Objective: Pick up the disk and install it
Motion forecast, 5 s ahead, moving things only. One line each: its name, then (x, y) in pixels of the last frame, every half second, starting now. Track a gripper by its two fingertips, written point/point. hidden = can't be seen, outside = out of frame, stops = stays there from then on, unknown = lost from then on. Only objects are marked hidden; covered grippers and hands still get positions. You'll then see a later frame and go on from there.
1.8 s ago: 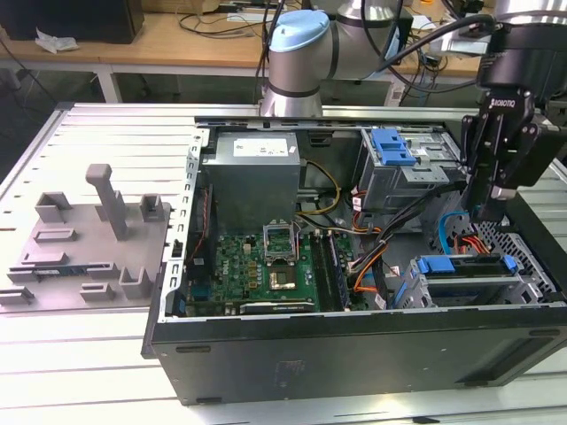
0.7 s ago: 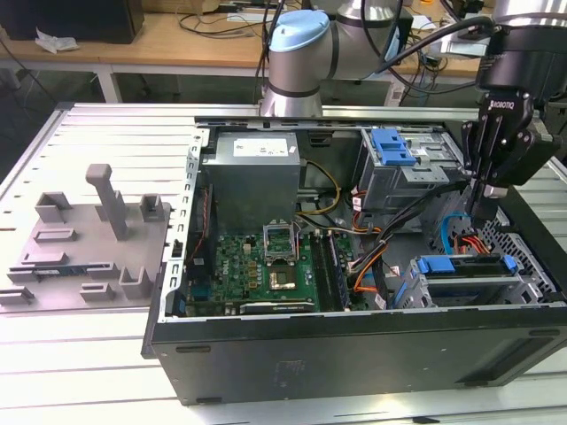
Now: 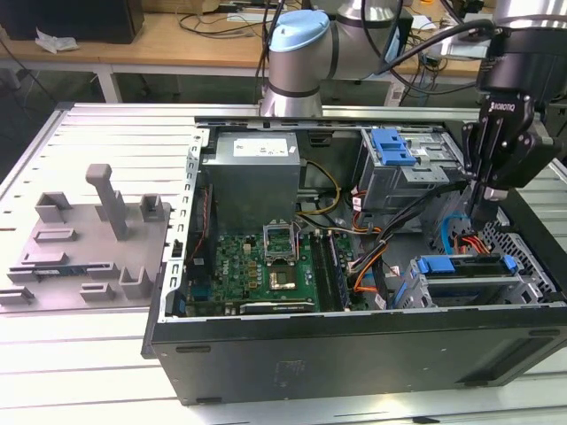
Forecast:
gripper: (480, 217)/(483, 219) (481, 221)/(484, 223) (478, 219)/(480, 221) (475, 217)/(477, 220) (474, 218)/(476, 222) (476, 229)/(478, 232) (476, 228)/(478, 232) (474, 231)/(476, 235) (476, 230)/(478, 234) (477, 234)/(479, 238) (477, 239)/(479, 243)

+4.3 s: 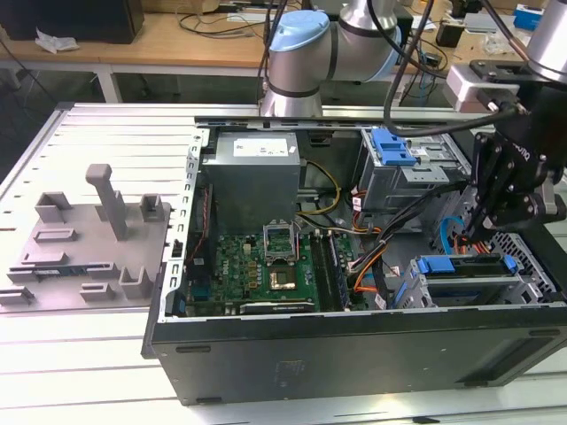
gripper: (477, 231)/(479, 235) (477, 237)/(479, 241) (477, 240)/(479, 244) (477, 240)/(479, 244) (478, 241)/(480, 246) (477, 244)/(479, 248) stops

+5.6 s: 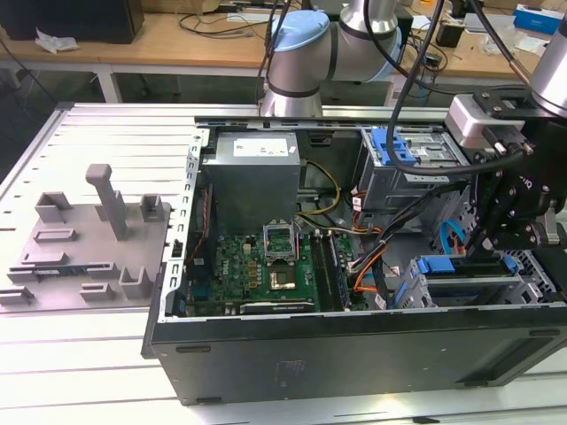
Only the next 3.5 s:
gripper: (476, 249)/(478, 253) (475, 249)/(478, 254) (475, 250)/(477, 255) (475, 252)/(478, 256) (475, 254)/(478, 259) (476, 245)/(484, 259) (485, 233)/(494, 247) (499, 223)/(501, 227)

